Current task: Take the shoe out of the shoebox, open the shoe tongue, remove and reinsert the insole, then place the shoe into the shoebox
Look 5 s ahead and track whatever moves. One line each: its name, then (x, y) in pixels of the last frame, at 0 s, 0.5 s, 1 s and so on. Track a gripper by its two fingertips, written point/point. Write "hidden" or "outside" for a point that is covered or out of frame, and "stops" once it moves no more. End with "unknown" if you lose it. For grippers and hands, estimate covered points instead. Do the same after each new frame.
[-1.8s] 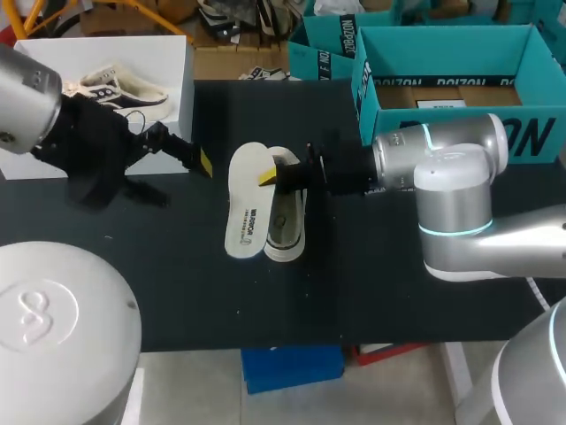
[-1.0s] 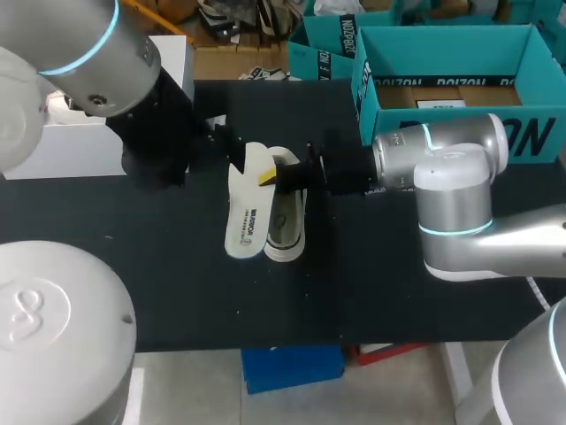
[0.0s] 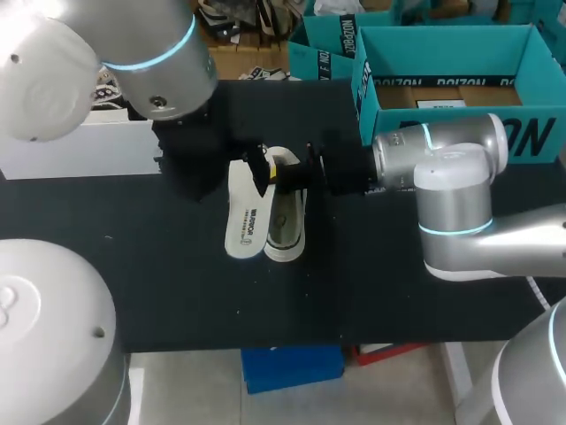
robot's left gripper: (262, 193)/(206, 199) (264, 173)/(210, 178) (265, 147)/(214, 154) (267, 130)/(219, 137) (268, 120)/(221, 128) (274, 117)/(228, 124) (280, 134)/(231, 141) (275, 165)/(223, 173) (272, 195)/(218, 201) (269, 181)/(218, 200) (233, 180)/(191, 207)

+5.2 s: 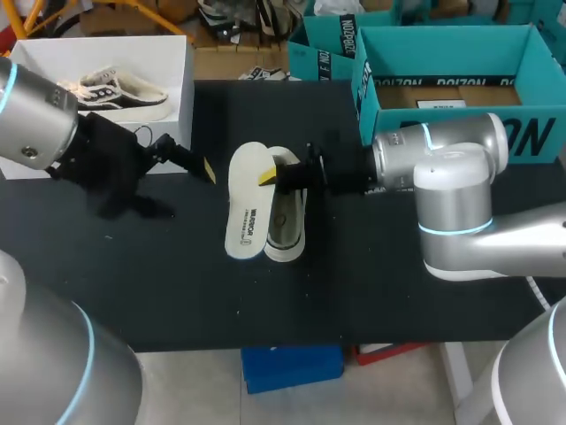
white insole: (250, 200) (250, 200) (250, 200) (250, 200) (250, 200) (250, 200) (250, 200) (250, 200) (250, 200) (249, 200) (232, 217)
robot's left gripper: (217, 182)/(180, 211) (199, 181)/(176, 217) (200, 190)/(181, 226) (193, 190)/(187, 230) (207, 187)/(207, 225) (229, 182)/(229, 213) (239, 187)/(240, 207) (240, 191)/(241, 204) (246, 188)/(246, 197) (251, 191)/(251, 194) (237, 201)/(237, 203)
robot's right gripper: (257, 183)/(258, 184) (257, 183)/(258, 184) (257, 183)/(258, 184) (257, 183)/(258, 184) (257, 183)/(258, 184) (257, 183)/(258, 184) (257, 183)/(258, 184) (257, 183)/(258, 184) (257, 183)/(258, 184) (258, 183)/(259, 184) (267, 174)/(278, 196)

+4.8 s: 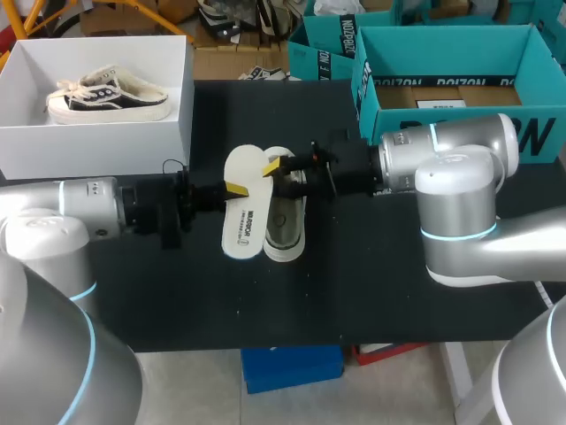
white insole: (246, 201) (211, 241) (179, 278) (180, 297) (203, 284) (228, 267) (249, 251) (264, 242) (272, 235) (275, 225) (277, 217)
robot's left gripper: (248, 193)/(247, 195) (214, 229)/(214, 231) (183, 266)/(182, 268) (188, 286)/(187, 288) (209, 276)/(208, 278) (234, 262)/(233, 263) (255, 245)/(253, 247) (268, 235)/(267, 237) (274, 231)/(272, 232) (277, 221)/(275, 223) (277, 212)/(276, 213)
robot's right gripper: (261, 175)/(266, 188) (279, 176)/(297, 210) (306, 191)/(328, 226) (324, 195)/(349, 230) stops

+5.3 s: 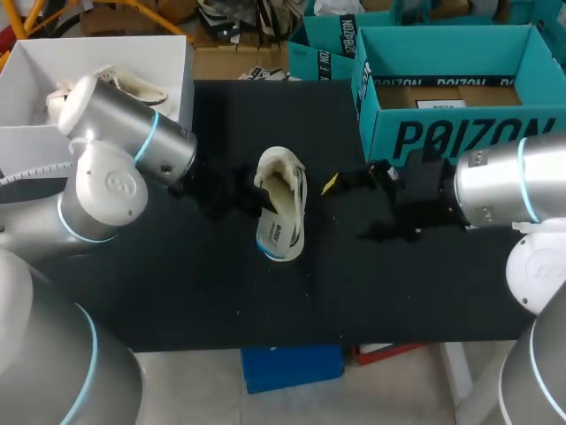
white insole: (278, 216) (277, 214) (280, 208) (278, 212) (277, 213) (277, 213) (279, 208) (280, 203) stops
robot's left gripper: (277, 212)/(276, 213) (278, 211)/(277, 213) (281, 202)/(280, 204) (286, 197)/(272, 212) (277, 219)/(267, 228) (271, 225)/(269, 227) (275, 216)/(273, 217) (280, 208)/(277, 211) (280, 214)/(271, 225) (273, 223)/(271, 225) (279, 217)/(277, 220)

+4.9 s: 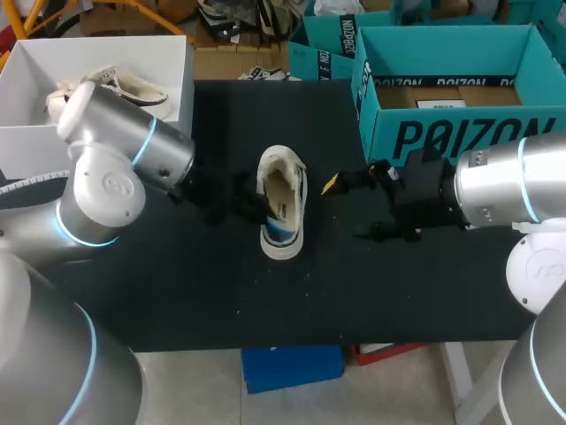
robot's left gripper: (277, 218)/(275, 220) (286, 211)/(277, 220) (266, 209)/(261, 213) (264, 223)/(264, 223) (272, 232)/(272, 232) (275, 225)/(275, 225) (280, 231)/(280, 231) (285, 233)/(285, 233) (275, 210)/(275, 210) (242, 187)/(242, 187) (239, 160)/(239, 160)

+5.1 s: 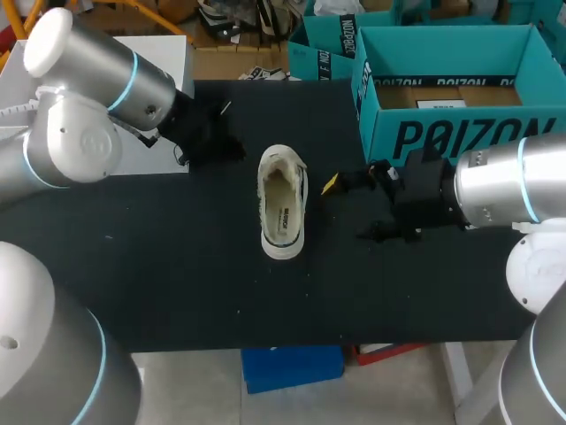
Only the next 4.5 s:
robot's left gripper: (245, 156)/(245, 156) (282, 167)/(282, 167) (270, 174)/(270, 174) (256, 158)/(254, 159) (237, 160)/(211, 175) (229, 157)/(193, 182) (206, 144)/(177, 182) (195, 140)/(172, 181) (171, 129)/(157, 169) (167, 147)/(159, 181)

